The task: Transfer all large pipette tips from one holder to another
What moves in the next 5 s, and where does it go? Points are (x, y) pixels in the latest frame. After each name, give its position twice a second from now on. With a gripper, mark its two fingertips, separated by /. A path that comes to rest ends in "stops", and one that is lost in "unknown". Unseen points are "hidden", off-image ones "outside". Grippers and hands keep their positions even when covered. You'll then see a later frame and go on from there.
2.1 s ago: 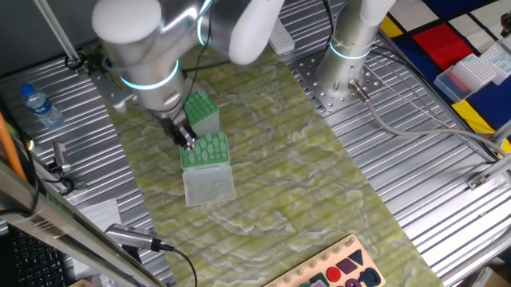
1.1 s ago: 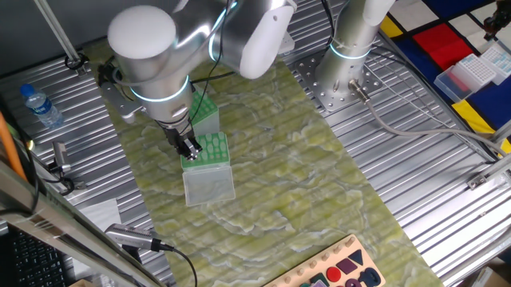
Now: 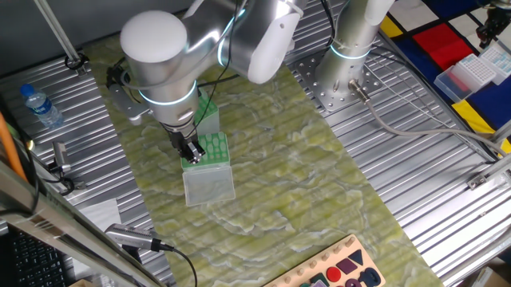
large clear pipette tip: (196, 164) (196, 164) (197, 164) (193, 160) (188, 151) (184, 142) (181, 135) (184, 131) (187, 121) (191, 100) (194, 88)
gripper: (191, 160)/(187, 154) (191, 159)/(188, 156) (190, 157)/(188, 155) (183, 146)/(182, 143) (175, 137)/(173, 134) (175, 126)/(173, 123) (173, 118)/(171, 116) (175, 115)/(173, 113) (179, 105)/(177, 103) (180, 83)/(178, 81) (188, 71)/(186, 69)

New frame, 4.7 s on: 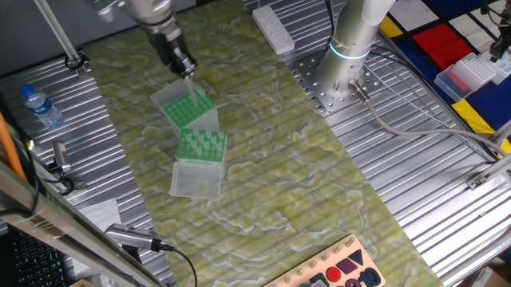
large clear pipette tip: (192, 91) (196, 87) (199, 82) (200, 82) (201, 82) (201, 83) (202, 84) (202, 84) (203, 85) (204, 88) (205, 92)
gripper: (186, 76)/(184, 74) (192, 68)/(190, 66) (193, 67)/(191, 65) (196, 65)/(194, 63) (196, 66)/(194, 64) (196, 68)/(194, 66) (197, 68)/(194, 66) (197, 71)/(195, 69) (198, 71)/(196, 69) (200, 74)/(198, 72) (202, 76)/(200, 75)

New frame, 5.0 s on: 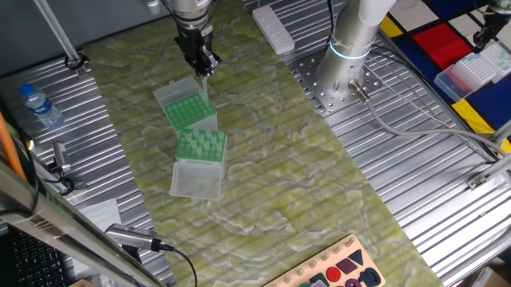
large clear pipette tip: (205, 92) (208, 104) stops
gripper: (202, 76)/(200, 75) (204, 83)/(195, 76) (198, 105)/(191, 99) (197, 130)/(192, 125) (195, 144)/(190, 139) (194, 144)/(188, 139) (185, 140)/(180, 136) stops

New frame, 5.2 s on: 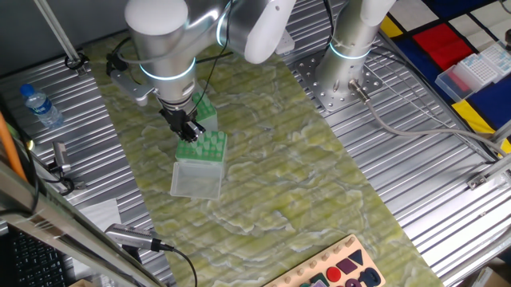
clear tip box with green rack: (200, 163) (200, 164) (200, 165) (200, 165) (200, 165) (202, 160) (203, 160) (205, 158) (206, 156) stops
large clear pipette tip: (195, 146) (198, 144) (201, 142) (203, 141) (204, 140) (207, 139) (208, 139) (210, 136) (209, 132) (208, 128) (207, 126)
gripper: (188, 141)/(185, 138) (188, 139)/(186, 137) (190, 135)/(188, 133) (191, 135)/(188, 133) (192, 134)/(190, 132) (193, 133)/(191, 131) (195, 132)/(193, 129) (198, 129)/(196, 127) (197, 124)/(195, 122) (195, 119)/(193, 117) (194, 115)/(192, 113)

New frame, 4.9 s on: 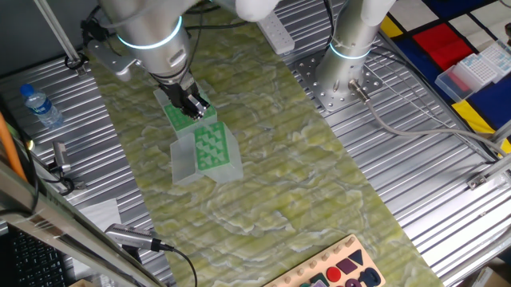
large clear pipette tip: (207, 127) (206, 125) (205, 124) (205, 122) (205, 113) (197, 98) (190, 88) (186, 87) (183, 89) stops
gripper: (194, 116)/(192, 114) (194, 113)/(192, 111) (195, 112)/(192, 110) (195, 110)/(192, 108) (194, 99)/(191, 97) (185, 84)/(182, 82) (179, 76)/(176, 75) (175, 74)/(172, 72) (172, 76)/(170, 75) stops

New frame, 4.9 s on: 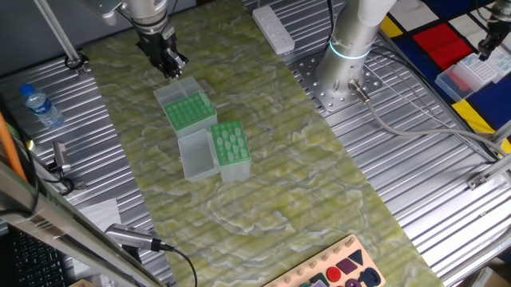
large clear pipette tip: (182, 90) (183, 91) (184, 92) (186, 92) (189, 92) (195, 106) stops
gripper: (172, 78)/(169, 76) (173, 78)/(170, 76) (173, 79)/(171, 78) (176, 80)/(174, 78) (178, 79)/(175, 77) (179, 80)/(173, 76) (182, 88)/(176, 84) (186, 104)/(181, 99) (196, 125)/(192, 120) (204, 136)/(200, 131) (205, 135)/(202, 130)

